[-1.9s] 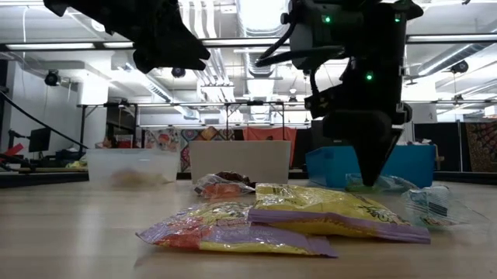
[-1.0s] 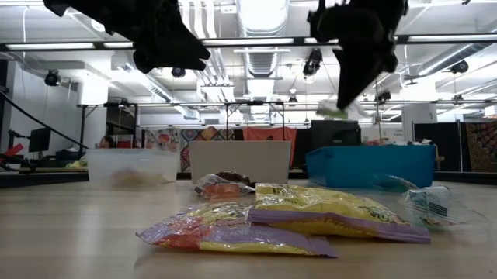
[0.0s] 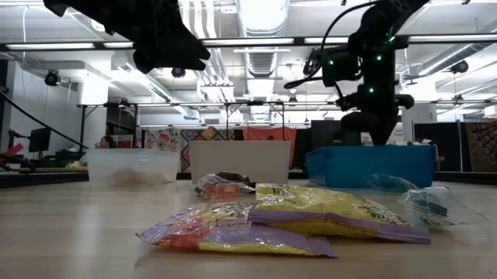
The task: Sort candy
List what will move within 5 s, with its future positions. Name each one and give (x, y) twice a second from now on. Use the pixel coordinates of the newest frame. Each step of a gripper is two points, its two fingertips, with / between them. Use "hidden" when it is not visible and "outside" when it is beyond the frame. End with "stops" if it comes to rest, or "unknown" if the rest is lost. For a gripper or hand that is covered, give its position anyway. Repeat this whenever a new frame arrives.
brown chocolate bar: (232, 181) (232, 181) (232, 181) (232, 181) (232, 181) (233, 181) (235, 181) (237, 138) (238, 87) (234, 103) (245, 122)
robot's left gripper: (204, 66)/(208, 58) (205, 73)/(209, 65) (206, 88)/(208, 79) (208, 126)/(209, 122) (218, 154)/(222, 153) (217, 176)/(222, 178) (218, 179)/(219, 179) (225, 146)/(225, 146) (226, 72)/(226, 72) (225, 101)/(225, 101) (234, 116)/(234, 116)
robot's right gripper: (380, 146)/(380, 146) (374, 149)/(376, 147) (362, 139)/(368, 137) (353, 103)/(359, 104) (356, 97)/(361, 99) stops

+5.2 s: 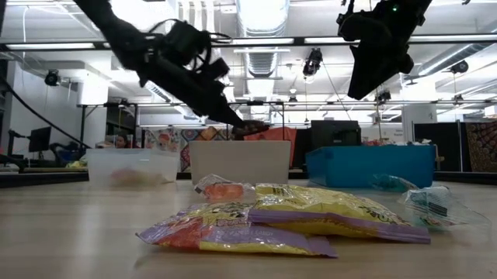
brown chocolate bar: (251, 129) (248, 143) hidden hidden hidden hidden hidden hidden hidden hidden hidden
teal candy in clear wrapper: (394, 184) (394, 184) (394, 184) (394, 184) (394, 184) (394, 184) (394, 184) (393, 183) (392, 182) (390, 181) (348, 131)
robot's left gripper: (242, 125)/(242, 125) (243, 142)/(243, 142) (242, 142)/(243, 143) (234, 137)/(235, 137) (240, 102)/(240, 100) (224, 77)/(223, 75) (203, 55)/(201, 48) (202, 57)/(201, 50) stops
robot's right gripper: (352, 96)/(357, 98) (353, 97)/(358, 98) (353, 97)/(358, 98) (356, 97)/(361, 100) (359, 82)/(364, 89) (437, 109)/(442, 114) (430, 143)/(435, 142) (401, 159)/(408, 158) (403, 188)/(409, 182) (405, 186)/(405, 186) (377, 136)/(377, 136)

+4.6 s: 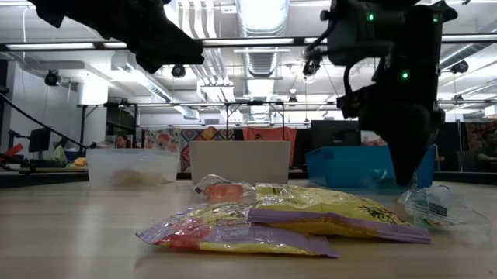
teal candy in clear wrapper: (390, 181) (337, 118) (313, 102) (326, 127) (336, 143) (335, 150) hidden hidden hidden hidden hidden
robot's left gripper: (202, 60)/(202, 53) (202, 61)/(201, 54) (203, 84)/(204, 78) (203, 85)/(203, 78) (203, 85)/(203, 78) (203, 82)/(203, 74) (208, 67)/(205, 56) (231, 87)/(227, 76) (299, 143)/(295, 126) (291, 163)/(293, 150) (285, 203)/(290, 206)
robot's right gripper: (405, 182)/(406, 182) (358, 118)/(358, 118) (318, 98)/(318, 99) (342, 125)/(342, 125) (343, 146)/(343, 146) (342, 148)/(342, 146) (338, 135)/(340, 132) (343, 93)/(343, 96) (366, 86)/(364, 90) (381, 94)/(377, 98) (378, 92)/(374, 96)

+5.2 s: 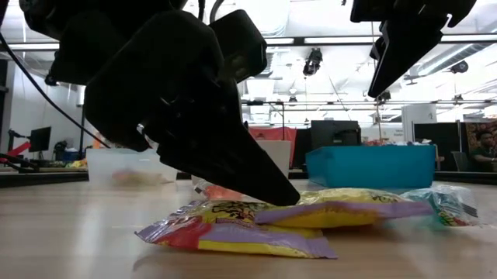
yellow and purple candy packet: (341, 208) (331, 201) (313, 173) (221, 106) (167, 107) (133, 126) (137, 140) (133, 167) (132, 174) stops
yellow, purple and red candy packet: (233, 230) (225, 228) stops
robot's left gripper: (284, 202)/(289, 204) (283, 200)/(284, 201) (278, 162)/(278, 162) (211, 78)/(211, 78) (134, 71)/(134, 71) (128, 118)/(128, 118) (134, 130)/(135, 131) (139, 118)/(145, 123) (165, 91)/(169, 92) outside (199, 12)/(196, 4)
robot's right gripper: (377, 92)/(374, 95) (376, 91)/(373, 95) (375, 91)/(372, 95) (371, 89)/(368, 93) (357, 82)/(356, 88) (358, 91)/(357, 96) (358, 90)/(357, 96) (368, 89)/(366, 97) (427, 67)/(424, 86) outside outside

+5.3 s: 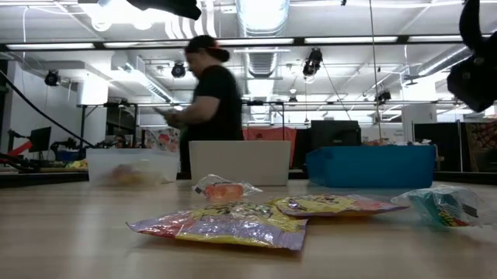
robot's left gripper: (198, 14)/(195, 7) (198, 16)/(195, 9) (198, 17)/(195, 10) (195, 22)/(193, 13) (182, 39)/(182, 30) (82, 98)/(81, 92) (42, 111)/(47, 110) outside outside outside outside
robot's right gripper: outside outside outside (402, 86)/(402, 86) (343, 83)/(343, 83) (352, 114)/(354, 113) (348, 116)/(357, 114) stops

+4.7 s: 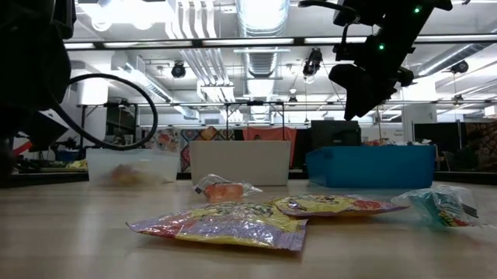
brown chocolate bar: hidden hidden (139, 84) (207, 89) (211, 123) (222, 126) hidden hidden hidden hidden hidden
robot's left gripper: outside outside (156, 73)/(156, 73) (222, 70)/(222, 70) (221, 114)/(221, 114) (227, 113)/(227, 114) (226, 114)/(227, 114) (208, 92)/(204, 87) (201, 89)/(194, 81) (201, 91)/(185, 69) (228, 166)/(204, 159)
robot's right gripper: (349, 118)/(359, 115) (349, 118)/(359, 115) (350, 114)/(359, 112) (354, 87)/(361, 89) (357, 74)/(362, 78) stops

